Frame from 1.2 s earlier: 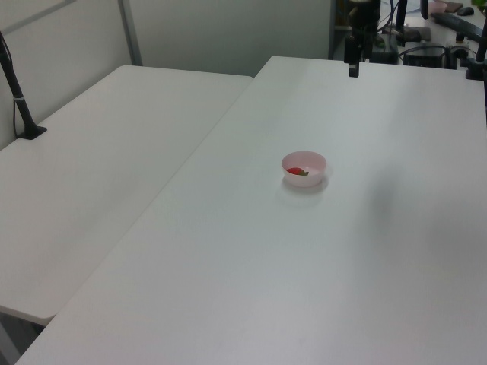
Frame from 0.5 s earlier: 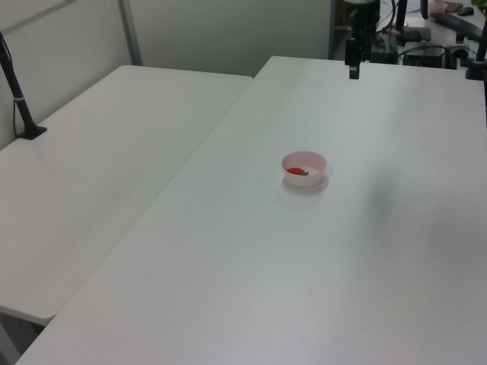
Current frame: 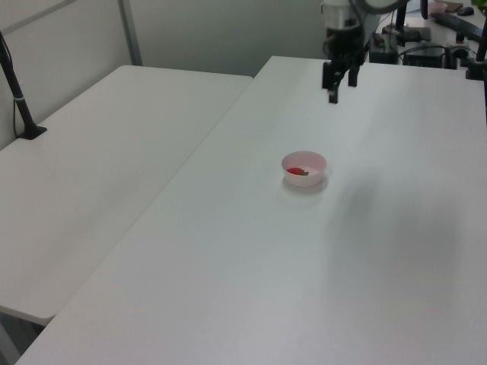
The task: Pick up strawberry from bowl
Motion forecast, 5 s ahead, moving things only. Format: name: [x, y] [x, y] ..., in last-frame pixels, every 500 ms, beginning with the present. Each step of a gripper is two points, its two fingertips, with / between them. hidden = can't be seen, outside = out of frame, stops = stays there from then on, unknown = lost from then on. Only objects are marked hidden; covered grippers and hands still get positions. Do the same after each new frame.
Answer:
red strawberry: [297, 173] [297, 173] [297, 173] [299, 172] [302, 172] [304, 171] [304, 171] [304, 171] [305, 170] [306, 157] [319, 134]
gripper: [351, 87]/[334, 102] [326, 134]/[300, 143] [318, 160]/[290, 166] [317, 170]/[291, 175] [316, 171]/[293, 177] [310, 166]/[294, 171] [317, 154]/[295, 161] [317, 168]/[295, 176] [312, 173]/[300, 178] [311, 160]/[299, 165] [324, 136]/[313, 142]

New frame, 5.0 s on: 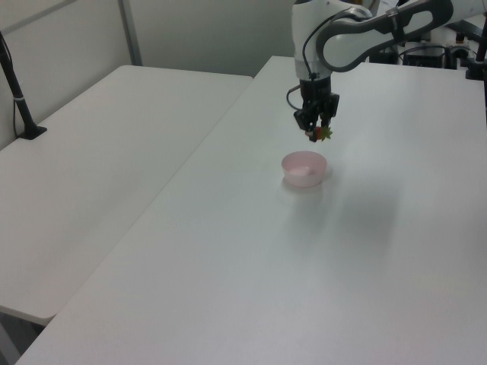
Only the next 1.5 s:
red strawberry: [319, 133] [342, 131] [355, 125] [358, 123]
gripper: [324, 135]/[314, 141] [348, 109]/[334, 119] [345, 80]/[325, 94] [355, 58]/[336, 73]

